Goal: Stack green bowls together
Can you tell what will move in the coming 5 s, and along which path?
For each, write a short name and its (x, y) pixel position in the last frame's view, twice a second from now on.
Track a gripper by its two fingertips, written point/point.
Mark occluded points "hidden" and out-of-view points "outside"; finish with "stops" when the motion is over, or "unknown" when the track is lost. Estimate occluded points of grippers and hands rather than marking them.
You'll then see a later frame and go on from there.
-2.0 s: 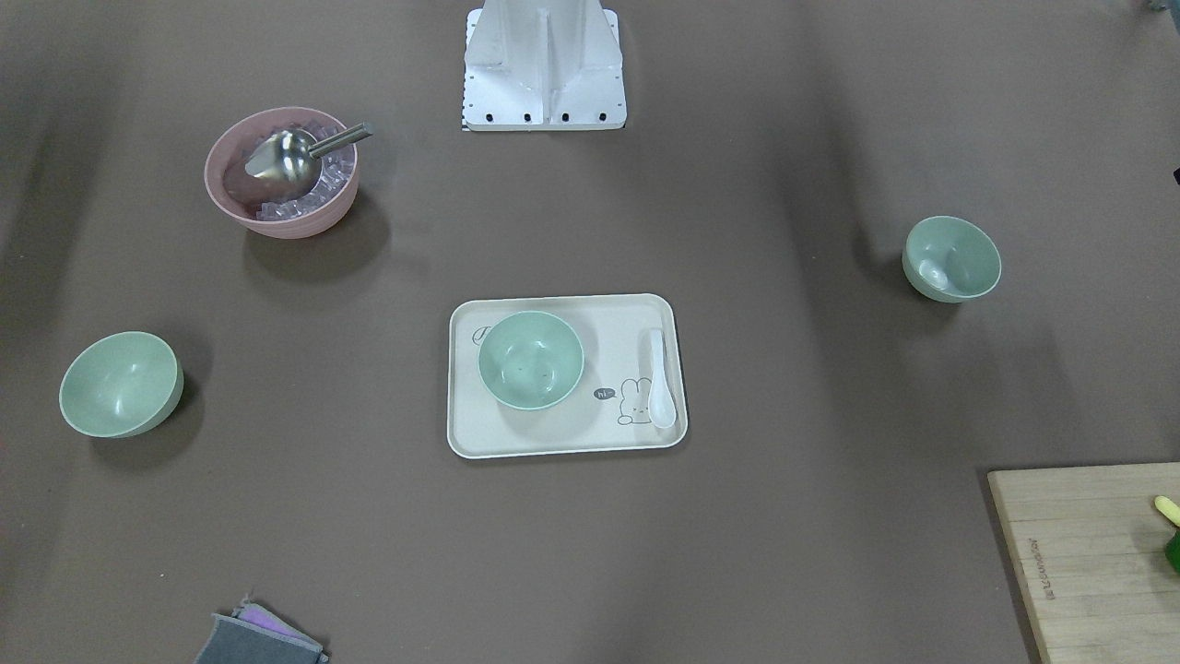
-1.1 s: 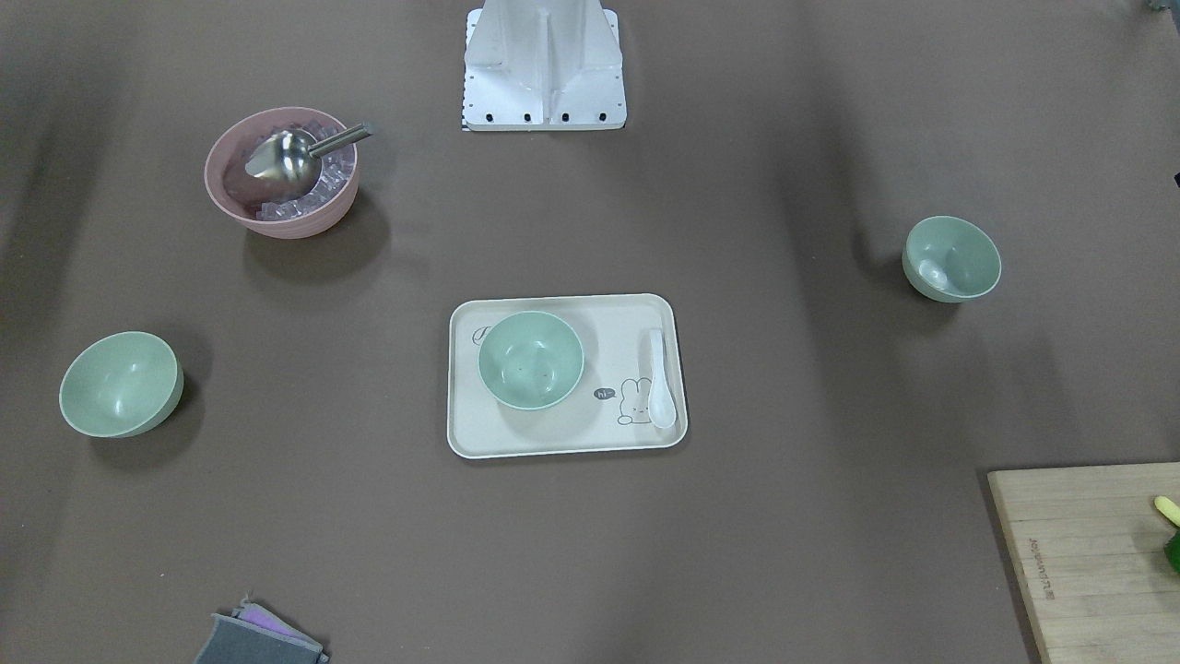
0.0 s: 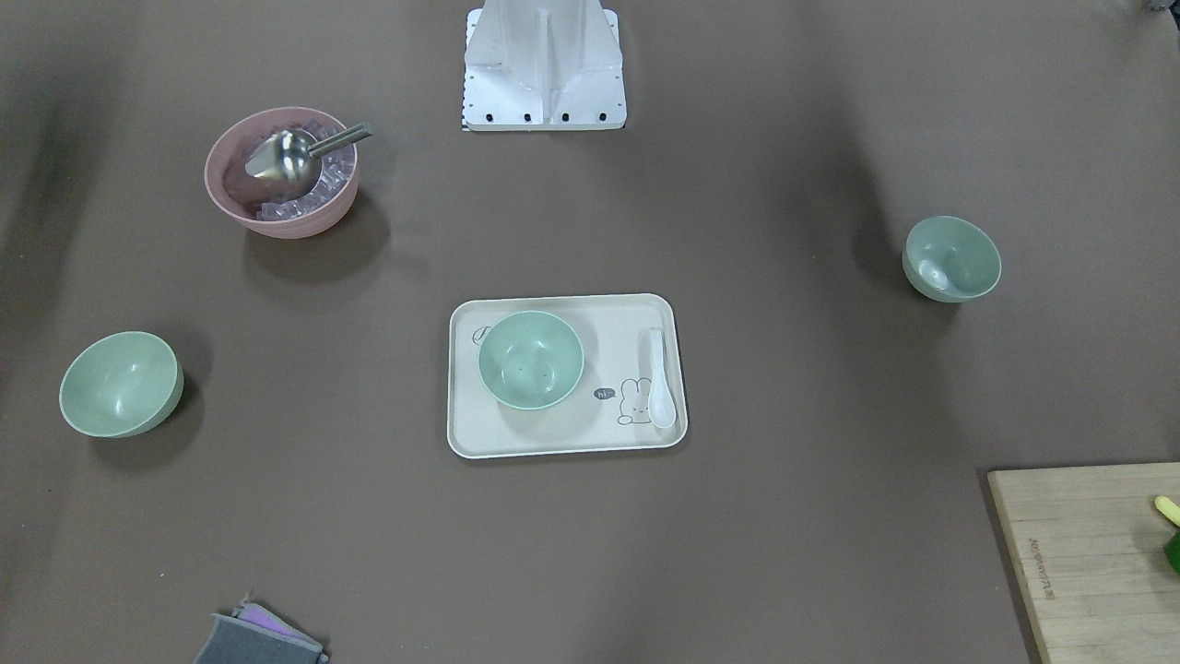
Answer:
green bowl: (951, 258) (951, 258) (951, 258) (951, 258) (951, 257) (911, 259) (817, 265) (723, 270) (652, 284) (600, 303) (548, 323)
robot's left gripper: outside (1157, 282)/(1090, 257) (1063, 274)/(1005, 258) (1020, 271)/(979, 260) (995, 270)/(990, 268) (987, 269)/(984, 268) (940, 267)/(937, 266) (819, 279)/(816, 278) (673, 299)/(670, 298) (615, 332)/(612, 331) (590, 335)/(587, 335)

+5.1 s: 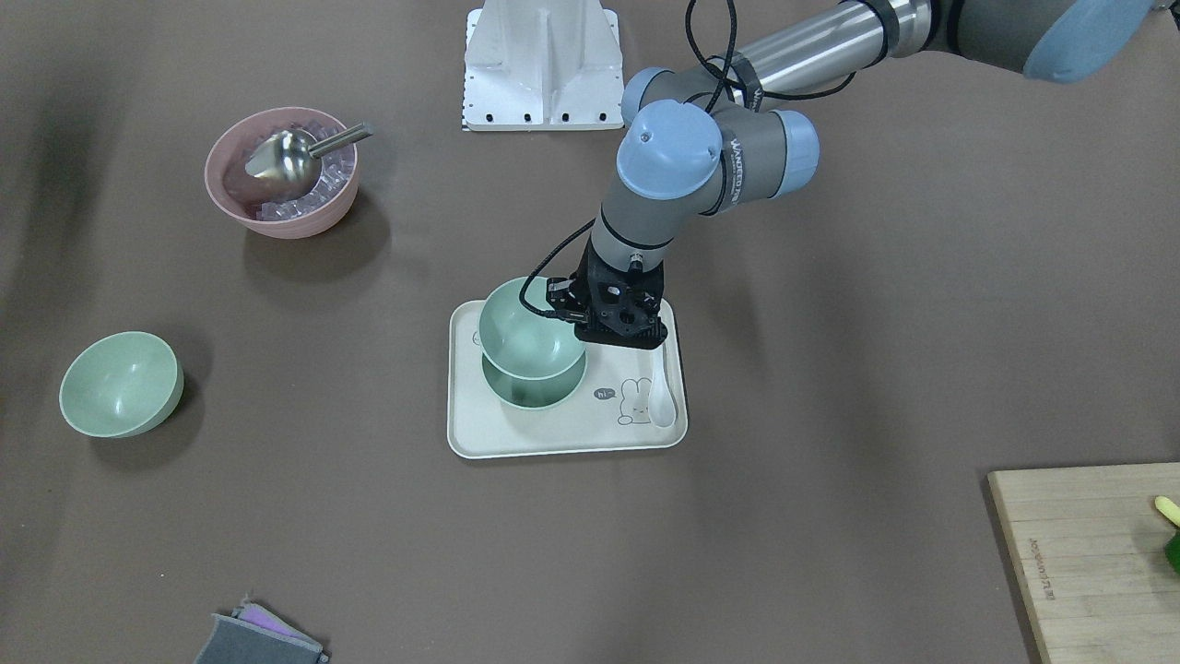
green bowl: (533, 328) (532, 341) (531, 351) stops
robot's left gripper: (589, 335)/(585, 335) (587, 346)/(583, 345) (587, 359)/(584, 358) (588, 361)/(585, 361) (587, 360)/(584, 360) (586, 359)/(582, 358) (585, 359)/(580, 358) (608, 357)/(554, 349) (734, 347)/(665, 333) (1015, 329)/(936, 304) (1136, 307)/(1055, 279)
robot's right gripper: outside outside outside outside outside outside outside outside outside outside (82, 369)/(12, 372)

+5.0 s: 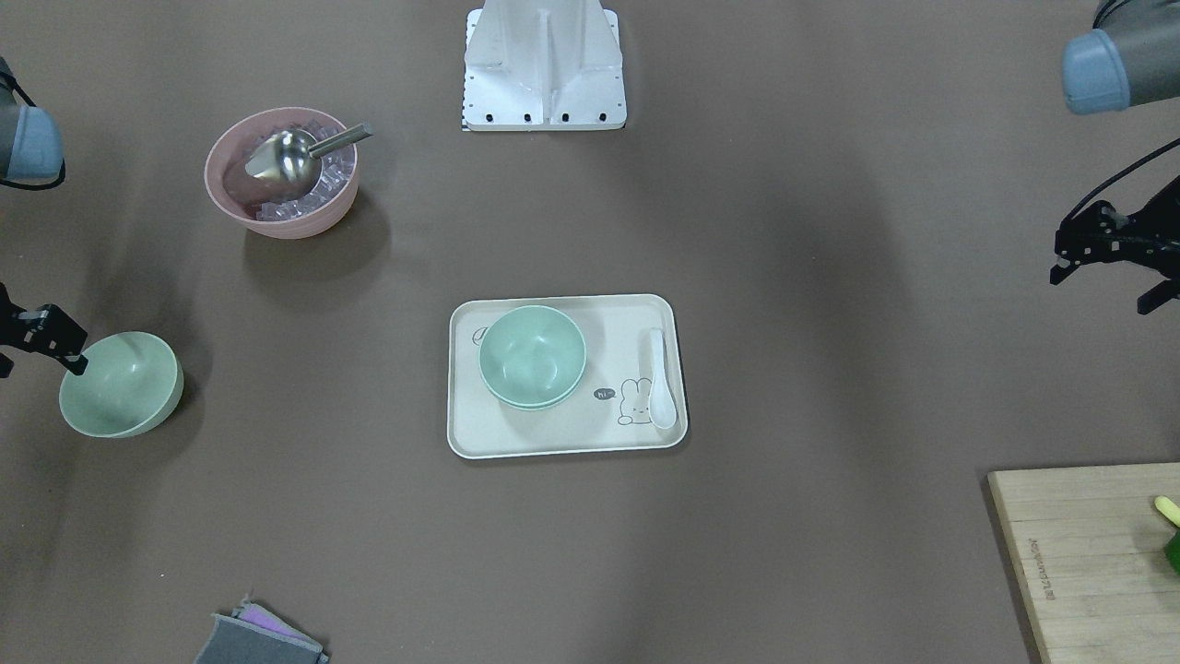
green bowl: (122, 384) (122, 384) (122, 384) (129, 384) (136, 385) (240, 369) (382, 347) (474, 337) (502, 344) (529, 351) (533, 351)
robot's left gripper: (1136, 307)/(1055, 279) (1144, 304)/(1063, 276) (1145, 303)/(1064, 276) (1145, 303)/(1064, 276) (1161, 299)/(1080, 274) outside/(1175, 267) outside outside stops
robot's right gripper: (82, 369)/(12, 372) (106, 378)/(57, 379) (99, 377)/(60, 377) (80, 378)/(75, 378) (82, 384)/(78, 384) (141, 392)/(138, 392) (313, 351)/(309, 350) (455, 315)/(451, 314) (483, 327)/(480, 326) (486, 339)/(483, 338) (487, 341)/(484, 340)

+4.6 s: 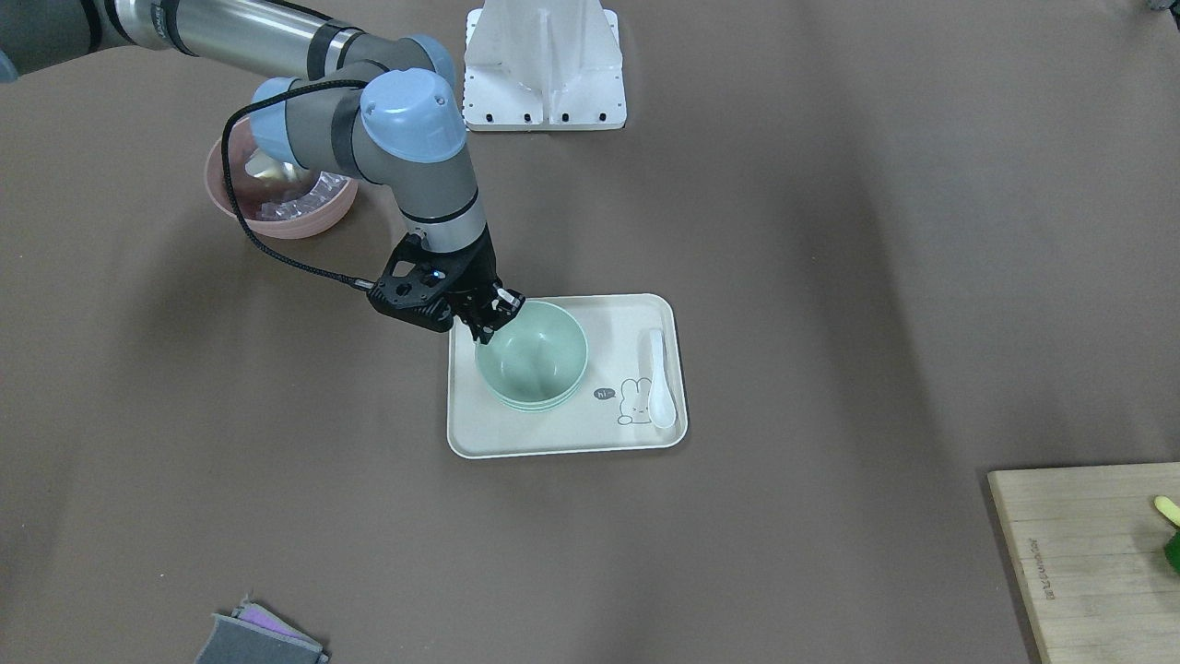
robot's right gripper: (486, 340)/(483, 339) (487, 340)/(484, 339) (488, 339)/(485, 338) (503, 344)/(465, 338) (461, 365)/(390, 359) (252, 402)/(168, 406) outside outside outside outside outside

